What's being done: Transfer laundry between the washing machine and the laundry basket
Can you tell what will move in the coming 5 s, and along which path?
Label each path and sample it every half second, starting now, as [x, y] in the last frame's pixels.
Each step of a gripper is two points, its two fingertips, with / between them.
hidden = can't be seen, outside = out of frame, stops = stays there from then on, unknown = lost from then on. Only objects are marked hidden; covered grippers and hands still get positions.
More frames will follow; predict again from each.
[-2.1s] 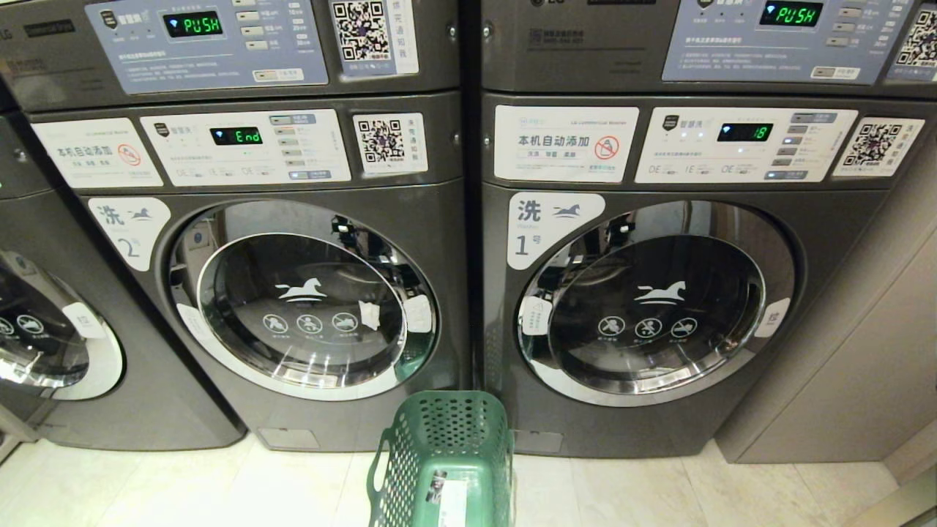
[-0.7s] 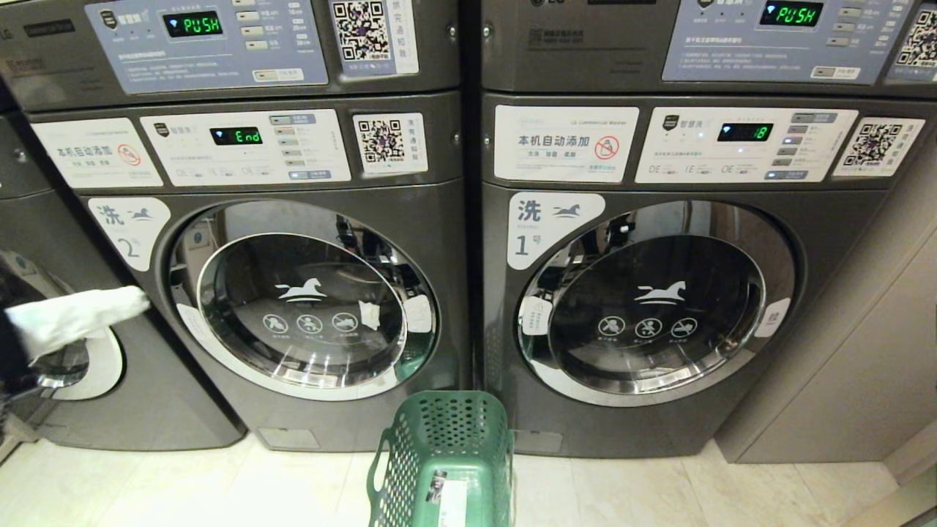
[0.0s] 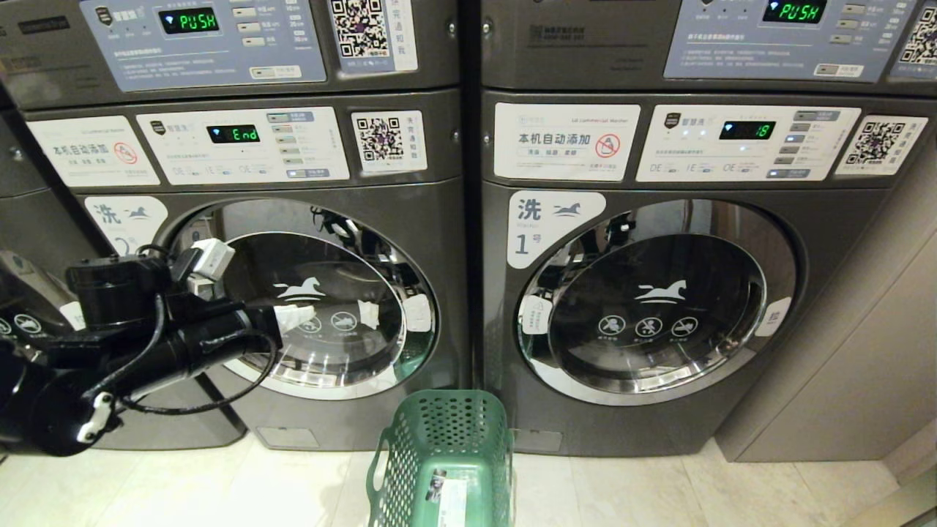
robot's left gripper: [289, 312]/[305, 312] [323, 310]/[350, 317] [332, 311]/[366, 325] [361, 295]/[396, 308] [369, 306]/[403, 319] [380, 308]/[413, 321] [387, 308]/[419, 321] [392, 310]/[423, 323] [398, 305]/[428, 318] [408, 308]/[435, 322] [414, 310]/[439, 325]

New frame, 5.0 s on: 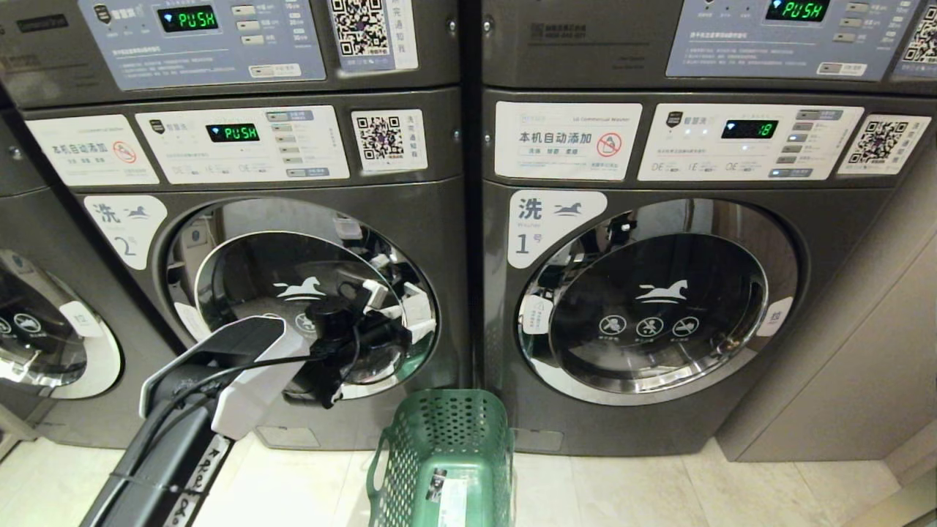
robot's left gripper: [414, 310]/[439, 325] [422, 316]/[446, 334] [426, 317]/[449, 335] [426, 318]/[449, 336] [426, 317]/[449, 336] [429, 317]/[452, 335] [432, 319]/[454, 338] [434, 319]/[455, 340] [435, 320]/[456, 341] stops

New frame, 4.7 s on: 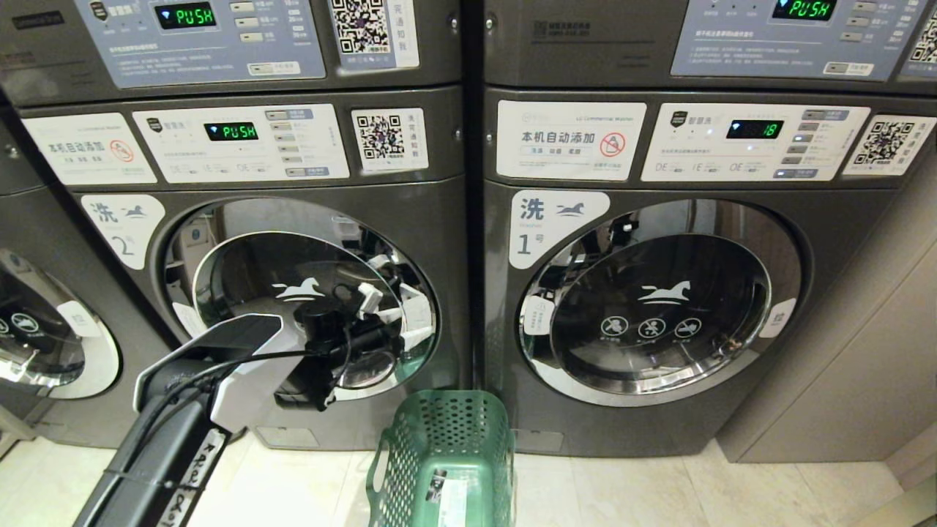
round washing machine door: [300, 300] [300, 304] [299, 305] [299, 306] [295, 308] [293, 311] [288, 317] [253, 341] [207, 371] [161, 401] [139, 408]
robot's left gripper: [436, 322]/[456, 345] [437, 326]/[455, 350] [431, 322]/[453, 344] [430, 324]/[454, 344] [413, 324]/[440, 344] [387, 317]/[415, 333] [358, 330]/[392, 339] [276, 314]/[325, 312] [40, 265]/[120, 259] outside/[54, 271] [162, 336]/[164, 336]

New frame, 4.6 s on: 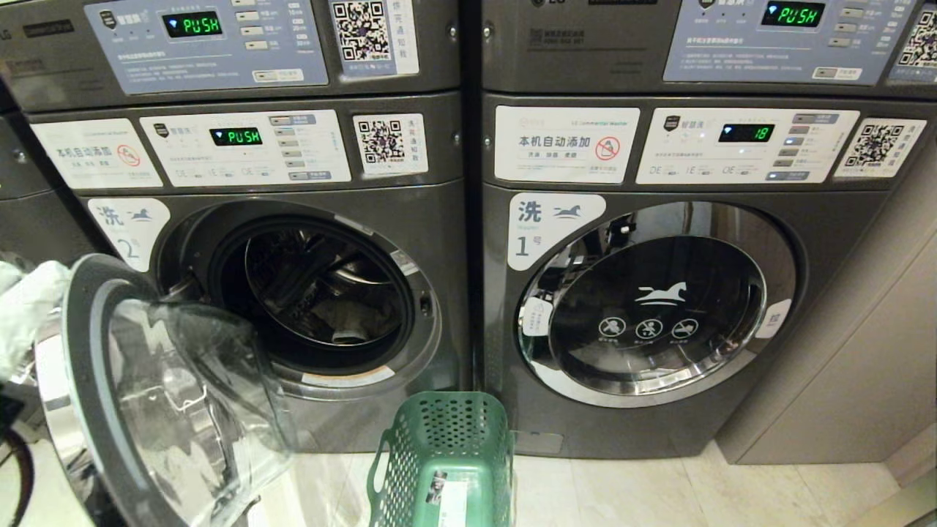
round washing machine door: [152, 407] [136, 408] [120, 409] [104, 410] [85, 411] [69, 410] [59, 408] [50, 405] [45, 403] stops
robot's left gripper: [23, 273]/[75, 272] [169, 367]/[172, 367] [95, 429]/[99, 428] [19, 463]/[23, 461] outside outside outside outside outside outside outside

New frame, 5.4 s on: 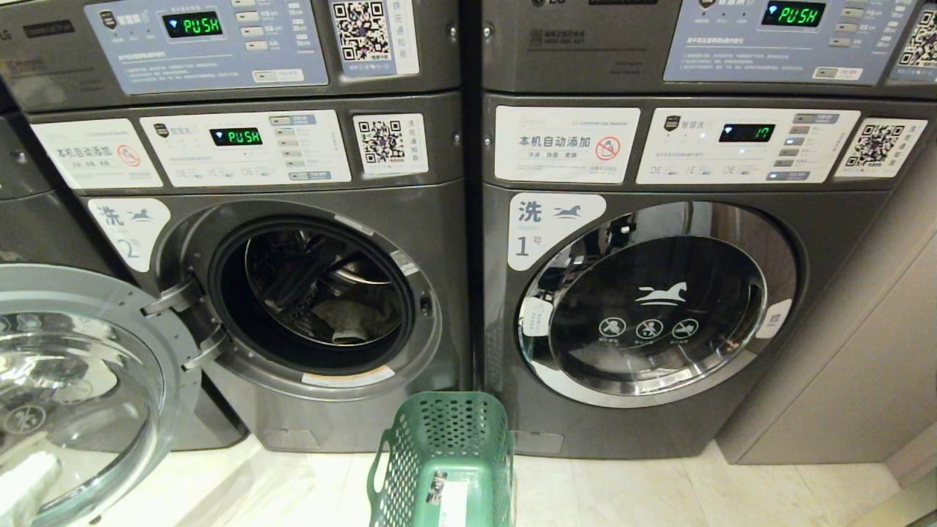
round washing machine door: [41, 392] [41, 381] [44, 370] [47, 380] [76, 378] [111, 377] [144, 378] [159, 379] [172, 373] [276, 327] [370, 313]
robot's left gripper: [55, 457]/[60, 457] outside outside stops

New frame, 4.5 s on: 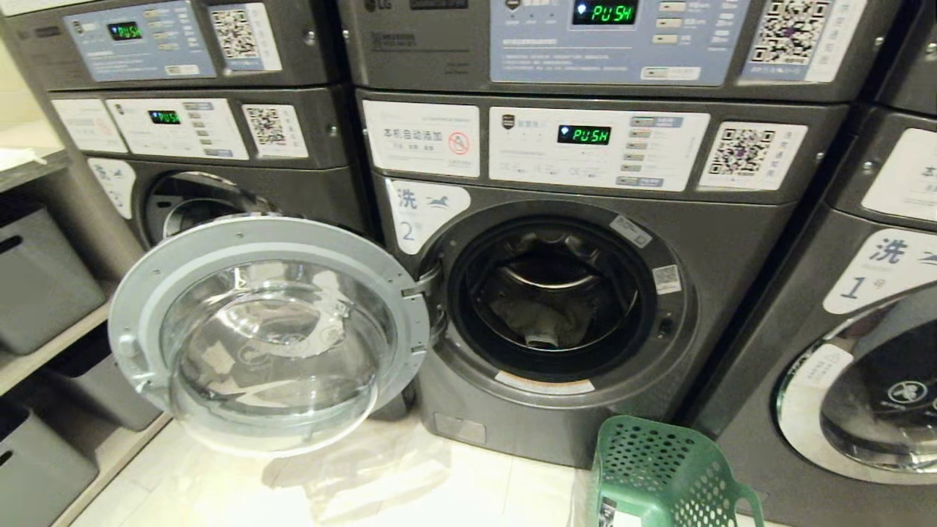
round washing machine door: [269, 328] [364, 314] [458, 300] [523, 283] [528, 257] [533, 232] [541, 199] [550, 175] [555, 164] stops

